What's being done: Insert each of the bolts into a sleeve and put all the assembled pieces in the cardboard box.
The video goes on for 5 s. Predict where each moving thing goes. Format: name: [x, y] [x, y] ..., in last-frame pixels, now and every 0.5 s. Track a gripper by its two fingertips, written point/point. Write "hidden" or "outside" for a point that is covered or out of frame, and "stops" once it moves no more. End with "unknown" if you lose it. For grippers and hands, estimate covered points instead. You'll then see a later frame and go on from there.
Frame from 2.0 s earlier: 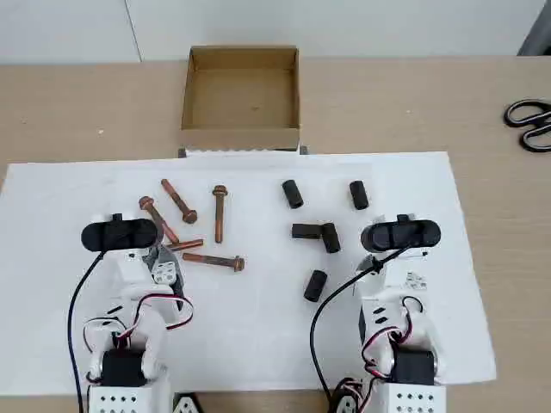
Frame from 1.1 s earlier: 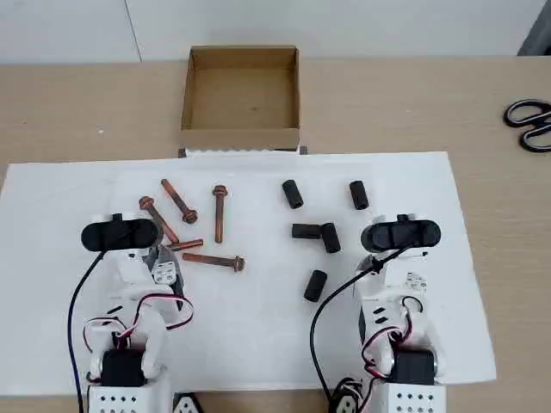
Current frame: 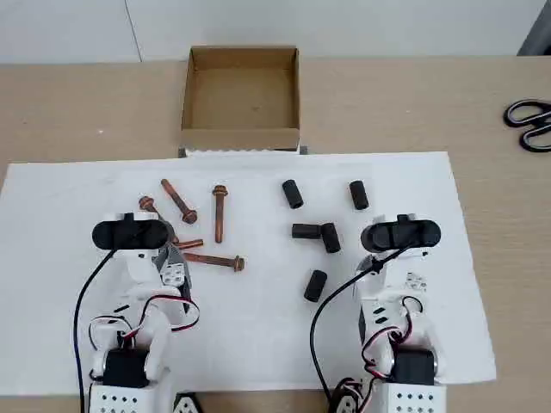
black sleeve: [359, 194] [359, 194] [359, 194] [359, 194] [359, 194] [359, 194] [359, 195] [359, 195] [359, 195] [364, 194] [374, 195]
left gripper: [164, 232]/[169, 233] [163, 232]/[168, 233] [153, 235]/[158, 236] [153, 234]/[159, 235] [157, 234]/[162, 235] [172, 242]/[177, 243] [184, 248]/[189, 250] [184, 248]/[189, 250] [184, 248]/[189, 250] [179, 239]/[185, 241] [160, 182]/[181, 184]
right gripper: [371, 241]/[376, 240] [371, 241]/[376, 240] [379, 229]/[385, 228] [384, 195]/[396, 195] [362, 186]/[386, 184] [349, 193]/[378, 190] [340, 199]/[371, 194] [346, 198]/[370, 194] [350, 197]/[368, 194] [356, 195]/[372, 192] [366, 196]/[381, 194]

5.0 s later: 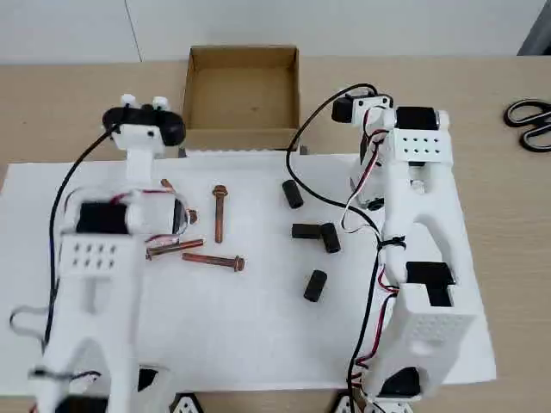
copper flange bolt: hidden [159, 219] [159, 219] [159, 219] [160, 219] [161, 219] [177, 212] [196, 202] [220, 203] [242, 202] [238, 191]
black sleeve: [374, 195] [374, 214] [374, 214] [374, 214] [374, 214] [374, 214] hidden hidden [362, 204] [326, 229] [294, 257]
left gripper: [160, 182]/[181, 184] [155, 231]/[181, 218] [136, 220]/[162, 203] [138, 216]/[164, 199] [140, 215]/[166, 199] [142, 218]/[167, 204] [164, 207]/[184, 199] [191, 193]/[204, 192] [216, 188]/[227, 190] [237, 184]/[248, 185] [230, 177]/[244, 176]
right gripper: [366, 196]/[381, 194] [366, 215]/[381, 213] [366, 215]/[381, 213] [366, 215]/[381, 213] [366, 215]/[381, 213] [366, 215]/[381, 213] [364, 213]/[380, 210] [361, 210]/[377, 208] [356, 207]/[373, 204] [317, 231]/[335, 226] [284, 259]/[302, 252]

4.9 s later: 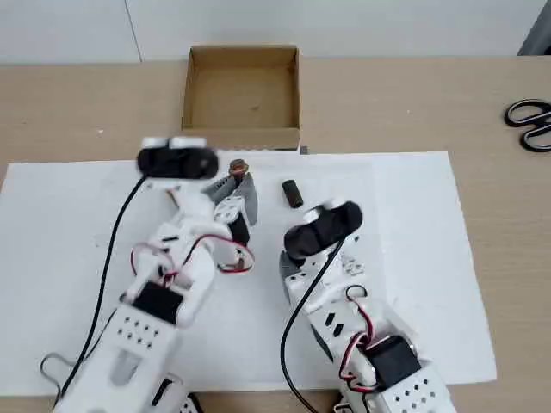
copper flange bolt: [240, 190] [232, 195] [238, 210] [241, 220] [245, 226] [252, 239] [258, 251] [264, 261] [266, 265] [272, 265] [303, 229]
black sleeve: [299, 256] [276, 261] [274, 259] [272, 255] [270, 252] [266, 253] [262, 255] [261, 256] [262, 259] [268, 258] [300, 224]
left gripper: [233, 176]/[247, 175] [216, 185]/[230, 179] [221, 200]/[236, 193] [224, 209]/[240, 203] [227, 216]/[243, 210] [234, 228]/[249, 224] [241, 241]/[256, 238] [243, 248]/[264, 249] [233, 240]/[264, 266] [211, 221]/[232, 231] [189, 212]/[200, 214]
right gripper: [288, 257]/[307, 250] [267, 268]/[285, 256] [265, 265]/[283, 254] [262, 262]/[281, 250] [260, 258]/[278, 247] [256, 259]/[274, 248] [253, 260]/[270, 249] [252, 261]/[268, 250] [254, 264]/[270, 251] [259, 264]/[277, 252] [290, 229]/[310, 220]

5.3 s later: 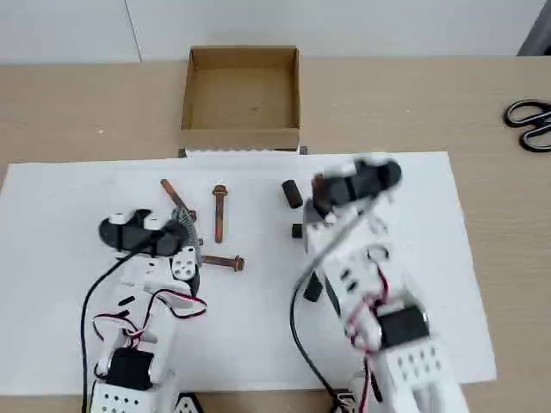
copper flange bolt: [325, 203] [300, 123] hidden hidden hidden [279, 101] hidden hidden [279, 101] stops
black sleeve: [324, 199] [298, 118] hidden hidden hidden [278, 96] hidden hidden [278, 96] stops
left gripper: [176, 209]/[182, 208] [181, 222]/[187, 223] stops
right gripper: [313, 202]/[333, 195] [289, 120]/[308, 114] [274, 97]/[290, 90] [267, 97]/[288, 87] [267, 99]/[291, 87] [278, 129]/[301, 120] [286, 183]/[310, 176] [284, 196]/[309, 188] [282, 197]/[305, 190] stops

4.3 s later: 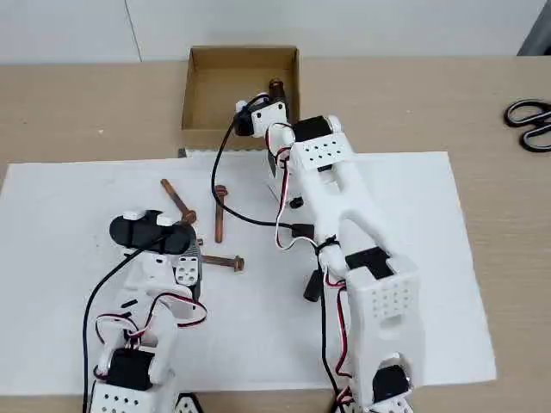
left gripper: [182, 224]/[189, 225] [182, 224]/[189, 225] [182, 224]/[189, 225] [182, 224]/[189, 225] [182, 225]/[190, 225] [180, 226]/[200, 230] [182, 213]/[213, 218] [199, 200]/[227, 201] [212, 190]/[239, 188] [215, 193]/[241, 191] [217, 196]/[243, 193]
right gripper: [282, 197]/[304, 190] [284, 198]/[303, 192] [286, 199]/[302, 193] [303, 192]/[318, 187] [334, 206]/[350, 202] [370, 244]/[387, 241] [371, 260]/[388, 256] [375, 264]/[392, 260] [378, 268]/[395, 263] stops

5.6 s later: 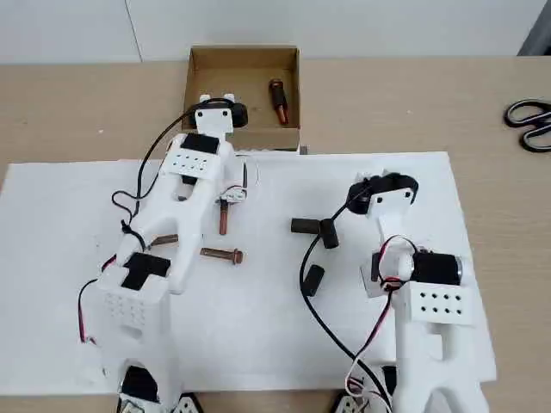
copper flange bolt: [225, 206] [230, 176] [219, 124] [202, 101] [193, 134] [187, 196] [195, 213] [208, 227] [224, 230] [236, 235] [245, 242]
black sleeve: hidden hidden [354, 229] [347, 234] [330, 240] [312, 245] [278, 260] [260, 273] [255, 277] [255, 276] [258, 272]
left gripper: [220, 190]/[240, 189] [225, 162]/[237, 163] [214, 106]/[226, 108] [197, 85]/[212, 88] [186, 120]/[202, 123] [179, 181]/[194, 182] [178, 202]/[195, 194] [190, 216]/[206, 208] [209, 219]/[225, 213] [221, 224]/[238, 218] [230, 229]/[247, 225]
right gripper: [378, 266]/[395, 262] [371, 262]/[388, 257] [348, 243]/[366, 237] [337, 236]/[356, 230] [320, 242]/[339, 235] [301, 248]/[320, 240] [268, 266]/[287, 255] [250, 278]/[269, 267] [247, 283]/[264, 271] [247, 282]/[264, 270] [250, 278]/[267, 266]

